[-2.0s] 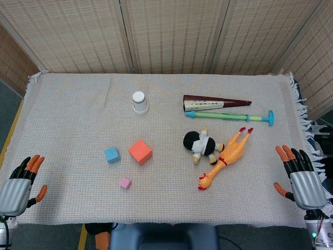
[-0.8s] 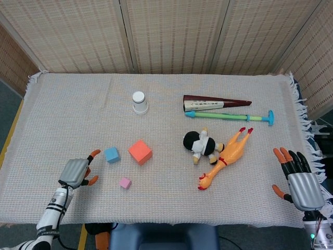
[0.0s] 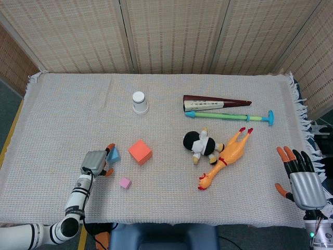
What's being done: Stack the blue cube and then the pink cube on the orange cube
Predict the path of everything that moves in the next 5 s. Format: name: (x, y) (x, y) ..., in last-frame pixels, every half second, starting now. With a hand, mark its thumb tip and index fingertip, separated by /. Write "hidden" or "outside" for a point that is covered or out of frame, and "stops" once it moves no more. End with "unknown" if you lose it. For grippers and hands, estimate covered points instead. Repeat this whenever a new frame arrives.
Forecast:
blue cube: (112, 155) (112, 155) (111, 154) (103, 150) (114, 149) (133, 149) (138, 149) stops
left robot hand: (112, 169)/(114, 145) (110, 163)/(111, 144) (109, 161)/(109, 145) (101, 158)/(101, 142) (111, 158)/(113, 141) (130, 157)/(132, 140) (135, 157)/(138, 140) (135, 156)/(138, 140) (135, 156)/(137, 139) stops
right robot hand: (276, 184)/(278, 147) (276, 184)/(278, 148) (277, 184)/(279, 148) (276, 185)/(277, 149) (274, 187)/(275, 151) (274, 189)/(274, 152) stops

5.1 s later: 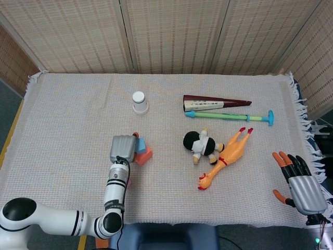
pink cube: (125, 183) (125, 183) (125, 183) (125, 183) (125, 183) (126, 184) (126, 184) (122, 176) (113, 159) (128, 150) (137, 146)
left robot hand: (134, 155)/(137, 136) (134, 157)/(138, 137) (135, 164)/(141, 140) (132, 182)/(138, 159) (123, 194)/(131, 173) (122, 193)/(130, 177) (124, 189)/(128, 179) (120, 182)/(124, 171) (112, 165)/(116, 154) (127, 156)/(131, 144) (136, 151)/(140, 140)
right robot hand: (274, 190)/(274, 153) (274, 190)/(274, 153) (273, 191)/(273, 154) (273, 192)/(273, 155) (270, 194)/(268, 157) (270, 196)/(267, 158) (268, 198)/(265, 160) (268, 198)/(264, 160) (268, 197)/(264, 160) (268, 196)/(265, 158) (271, 191)/(271, 153)

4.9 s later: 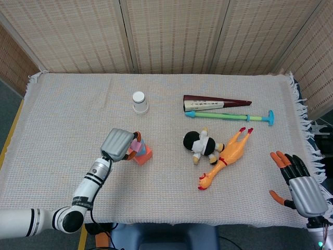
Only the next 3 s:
left robot hand: (135, 152)/(139, 140) (139, 150)/(143, 139) (139, 149)/(142, 139) (137, 149)/(142, 138) (137, 151)/(144, 135) (123, 159)/(128, 138) (76, 176)/(73, 148)

